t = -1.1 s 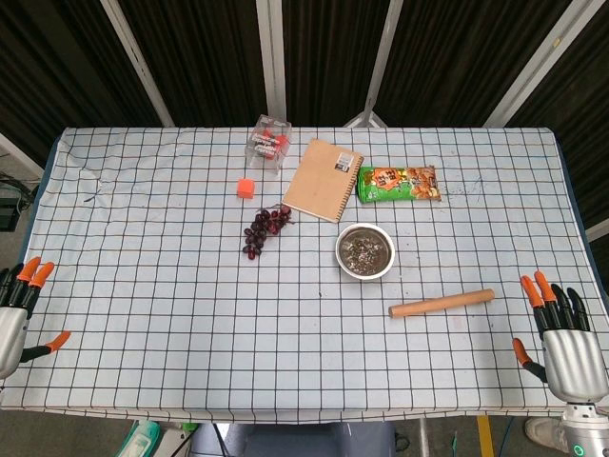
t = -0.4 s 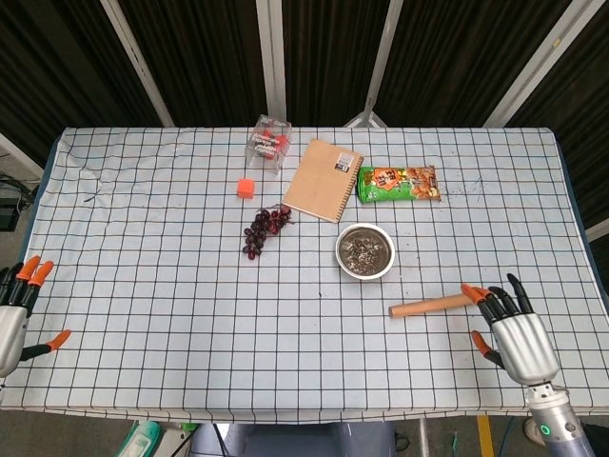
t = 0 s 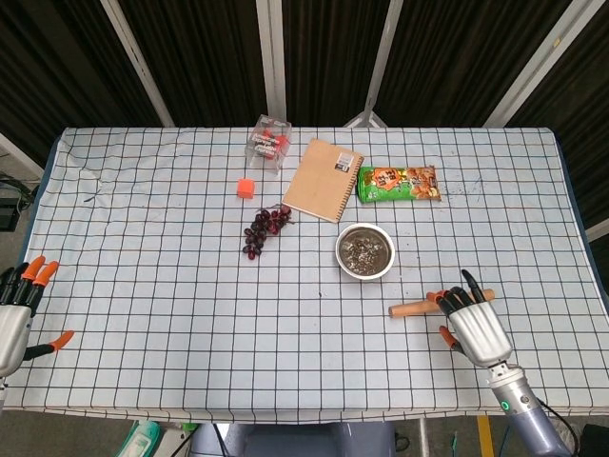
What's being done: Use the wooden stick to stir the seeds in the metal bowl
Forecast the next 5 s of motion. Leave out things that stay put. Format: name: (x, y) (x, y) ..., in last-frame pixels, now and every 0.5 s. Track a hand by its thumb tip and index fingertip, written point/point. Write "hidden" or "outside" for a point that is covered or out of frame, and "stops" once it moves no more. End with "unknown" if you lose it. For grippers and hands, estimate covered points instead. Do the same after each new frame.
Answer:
wooden stick: (442, 304) (442, 304) (442, 304) (442, 304) (441, 308) (438, 311) (435, 297) (426, 256) (401, 221) (383, 215) (376, 219)
right robot hand: (442, 328)/(428, 295) (422, 325)/(410, 295) (419, 320)/(410, 298) (414, 317)/(408, 301) (408, 319)/(405, 305) (404, 317)/(402, 304) (402, 305)/(401, 291) (398, 254)/(401, 236) (390, 211)/(399, 195) (382, 204)/(393, 191) (375, 208)/(387, 196)

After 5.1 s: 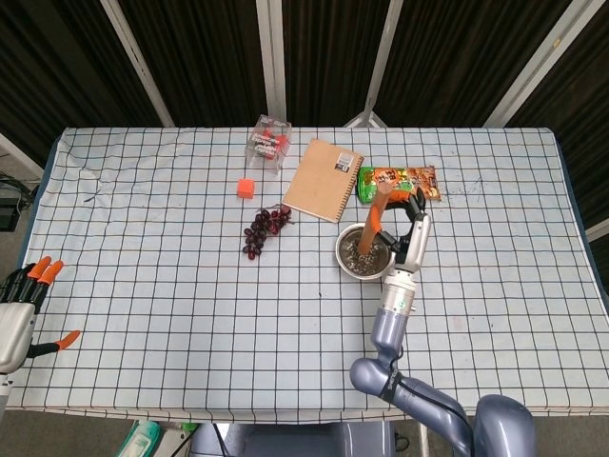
wooden stick: (374, 220) (385, 223) (387, 230) (382, 220) (384, 230) (380, 222) (417, 213) (467, 269) (468, 305) (457, 305) (447, 290)
right robot hand: (374, 208)/(386, 197) (390, 208)/(403, 201) (392, 216)/(405, 211) (386, 208)/(400, 199) (389, 217)/(402, 210) (383, 211)/(396, 202) (411, 206)/(424, 192) (440, 268)/(441, 250) (432, 314)/(428, 295) (423, 319)/(413, 293) (419, 322)/(401, 282)

